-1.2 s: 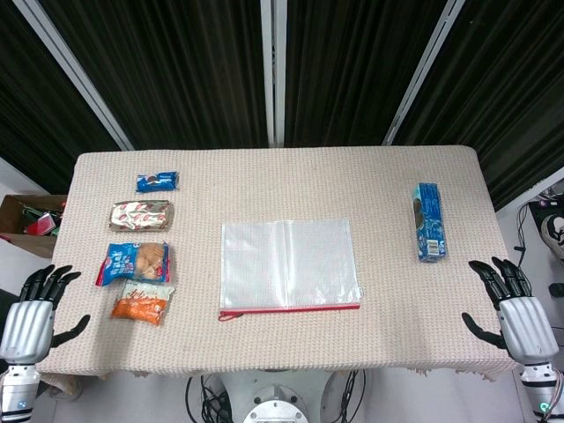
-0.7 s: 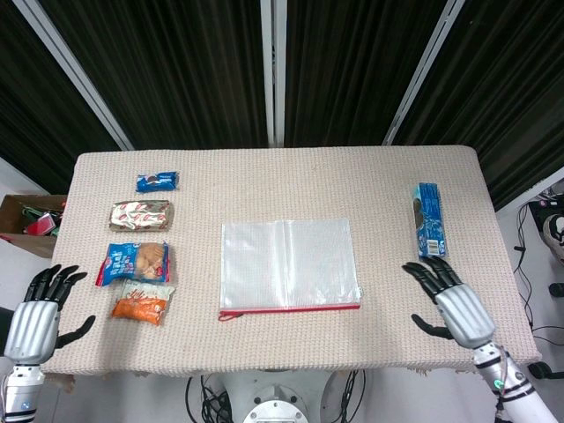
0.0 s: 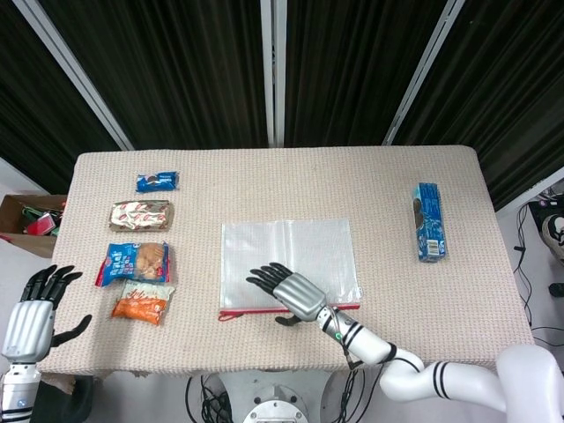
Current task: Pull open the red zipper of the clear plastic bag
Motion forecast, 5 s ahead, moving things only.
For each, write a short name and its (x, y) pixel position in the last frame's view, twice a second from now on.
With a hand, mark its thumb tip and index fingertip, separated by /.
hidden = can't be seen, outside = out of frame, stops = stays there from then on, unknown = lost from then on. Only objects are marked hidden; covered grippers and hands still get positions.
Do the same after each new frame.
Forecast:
clear plastic bag with red zipper: (289, 266) (286, 257) (285, 252) (285, 252) (285, 252) (285, 253) (285, 259) (283, 265) stops
left robot hand: (90, 316)/(82, 273) (88, 317)/(80, 275) (88, 317)/(79, 275) (86, 317)/(77, 276) (85, 317)/(75, 276) (93, 315)/(85, 273) (134, 305)/(135, 265) (189, 304)/(198, 265) (218, 307)/(227, 272) (225, 306)/(229, 278) (226, 305)/(227, 282)
right robot hand: (276, 319)/(247, 279) (250, 299)/(220, 260) (233, 294)/(206, 268) (223, 300)/(202, 282) (217, 303)/(202, 285) (212, 304)/(200, 287) (210, 310)/(200, 295) (207, 313)/(197, 298) (204, 310)/(195, 295) stops

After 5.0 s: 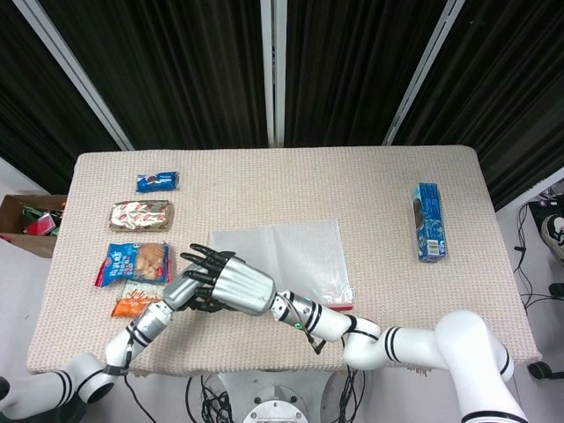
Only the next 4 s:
clear plastic bag with red zipper: (280, 267) (275, 269) (271, 270) (269, 272) (269, 273) (267, 270) (261, 260) (257, 253) (258, 252)
left robot hand: (226, 305)/(227, 282) (221, 300)/(222, 284) (219, 299)/(221, 286) (219, 298)/(221, 288) (217, 295)/(218, 287) (213, 288)/(212, 280) (202, 278)/(201, 271) (191, 276)/(190, 269) (192, 281)/(191, 274)
right robot hand: (204, 308)/(195, 292) (222, 310)/(213, 296) (234, 311)/(223, 298) (242, 311)/(229, 300) (247, 310)/(235, 301) (261, 308)/(250, 299) (300, 306)/(291, 297) (347, 299)/(340, 288) (362, 297)/(356, 286)

